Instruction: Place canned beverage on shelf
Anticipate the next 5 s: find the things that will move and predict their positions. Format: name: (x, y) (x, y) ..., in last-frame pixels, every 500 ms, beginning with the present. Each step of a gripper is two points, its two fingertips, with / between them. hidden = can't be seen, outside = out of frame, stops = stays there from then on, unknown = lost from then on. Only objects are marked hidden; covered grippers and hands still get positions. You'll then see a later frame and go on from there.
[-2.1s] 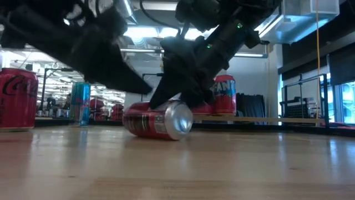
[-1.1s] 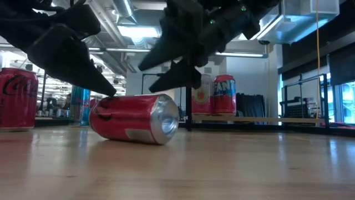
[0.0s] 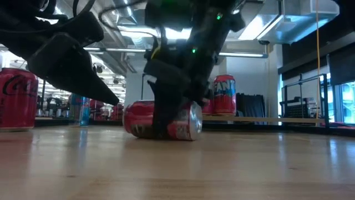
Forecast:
red Coca-Cola can: (163, 120) (162, 110) (168, 97) (157, 88) (140, 83) (146, 90) (151, 96) (158, 98) (165, 97) (165, 96) (160, 96)
robot's left gripper: (117, 102)/(119, 103) (117, 102)/(118, 102) (117, 95)/(118, 94) (118, 92)/(121, 91) (120, 91)/(121, 93) (124, 88)/(121, 90) (124, 87)/(122, 89) (117, 90)/(113, 91) (122, 94)/(118, 88) (132, 101)/(133, 94) (136, 95)/(142, 91)
robot's right gripper: (155, 133)/(176, 130) (161, 122)/(173, 119) (163, 114)/(176, 108) (144, 109)/(157, 110) (124, 100)/(137, 102) (123, 108)/(136, 108) (125, 123)/(140, 119) (149, 114)/(155, 113) (215, 132)/(207, 127) (173, 96)/(180, 95) (184, 106)/(188, 107)

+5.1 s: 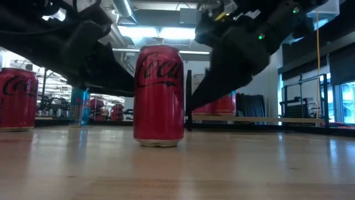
red Coca-Cola can: (159, 96) (159, 96) (158, 96) (157, 96) (167, 80) (188, 61) (245, 44) (249, 74) (245, 93) (242, 97) (242, 98)
robot's left gripper: (136, 94)/(144, 91) (120, 78)/(122, 73) (116, 78)/(116, 74) (115, 81)/(115, 76) (114, 82)/(114, 78) (111, 81)/(111, 77) stops
robot's right gripper: (186, 107)/(189, 109) (198, 72)/(194, 88) (170, 19)/(168, 49) (150, 37)/(154, 58) (141, 68)/(147, 80) (181, 32)/(184, 41) (237, 29)/(242, 34) (243, 64)/(250, 67) (234, 85)/(242, 88) (233, 87)/(241, 89) (232, 69)/(243, 75)

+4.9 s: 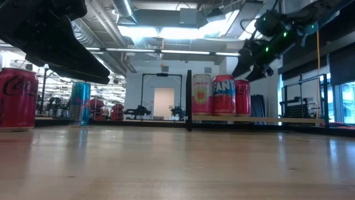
red Coca-Cola can: (16, 99) (16, 99) (16, 99) (16, 99) (16, 99) (16, 99) (17, 99) (30, 94) (81, 80) (128, 91) (126, 88)
robot's left gripper: (110, 82)/(110, 76) (111, 38)/(103, 18) (113, 36)/(108, 21) (90, 52)/(92, 42) (29, 63)/(45, 61) (13, 73)/(27, 76) (10, 78)/(21, 80) (34, 75)/(32, 72) (91, 60)/(77, 52) (143, 64)/(122, 57) (147, 61)/(120, 47)
robot's right gripper: (231, 78)/(242, 83) (229, 29)/(234, 41) (215, 28)/(217, 42) (200, 44)/(203, 55) (195, 49)/(200, 60) (195, 48)/(199, 59) (195, 48)/(199, 59) (197, 44)/(198, 57) (233, 29)/(213, 48) (239, 41)/(218, 59) (239, 39)/(217, 57)

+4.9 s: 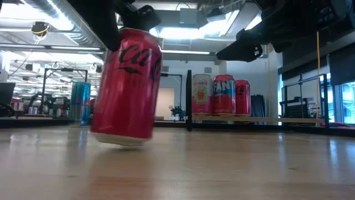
red Coca-Cola can: (128, 87) (121, 92) (121, 92) (121, 92) (121, 92) (119, 92) (153, 60) (189, 50) (231, 75) (254, 91) (250, 94)
robot's left gripper: (145, 61)/(121, 49) (143, 43)/(114, 20) (72, 58)/(40, 47) (71, 106)/(50, 96) (73, 103)/(52, 94) (73, 101)/(54, 92) (70, 101)/(47, 90) (72, 97)/(51, 83) (78, 92)/(63, 79) (79, 93)/(64, 80) (80, 92)/(66, 79)
robot's right gripper: (239, 39)/(217, 57) (236, 31)/(215, 51) (206, 45)/(192, 64) (153, 20)/(154, 46) (113, 34)/(121, 61) (103, 57)/(113, 74) (117, 14)/(123, 35) (199, 22)/(198, 37) (244, 61)/(248, 66) (244, 82)/(252, 85) (241, 82)/(249, 85)

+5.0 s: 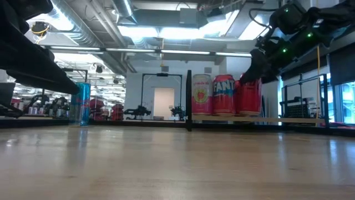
robot's left gripper: (80, 92)/(66, 79) (80, 91)/(65, 80) (80, 91)/(65, 80) (80, 91)/(65, 80) (86, 87)/(72, 68) (76, 83)/(52, 56) (70, 82)/(37, 53) (81, 83)/(57, 60) stops
robot's right gripper: (241, 82)/(249, 85) (237, 84)/(246, 87) (233, 83)/(245, 85) (241, 68)/(250, 75) (289, 36)/(286, 56) outside outside outside outside outside outside

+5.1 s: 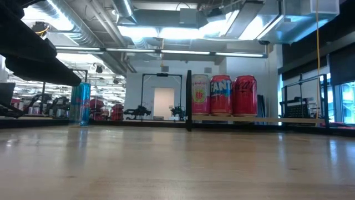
silver and blue Red Bull can: hidden (307, 44) (287, 67) (292, 84) (293, 86) (294, 86) (293, 86) (286, 87) (276, 88) (276, 88) (283, 86)
robot's left gripper: (81, 83)/(57, 60) (85, 89)/(62, 69) (86, 94)/(63, 72) (82, 92)/(53, 69) (92, 90)/(70, 67) (143, 84)/(147, 66) (202, 92)/(226, 90) (228, 91)/(254, 82) (231, 88)/(259, 75) (199, 87)/(223, 92) (228, 88)/(253, 78)
robot's right gripper: outside outside/(315, 17) (307, 21)/(273, 35) (310, 38)/(266, 52) (343, 11)/(285, 39) outside outside outside/(311, 105) outside/(312, 106) outside/(350, 71) outside/(305, 99)

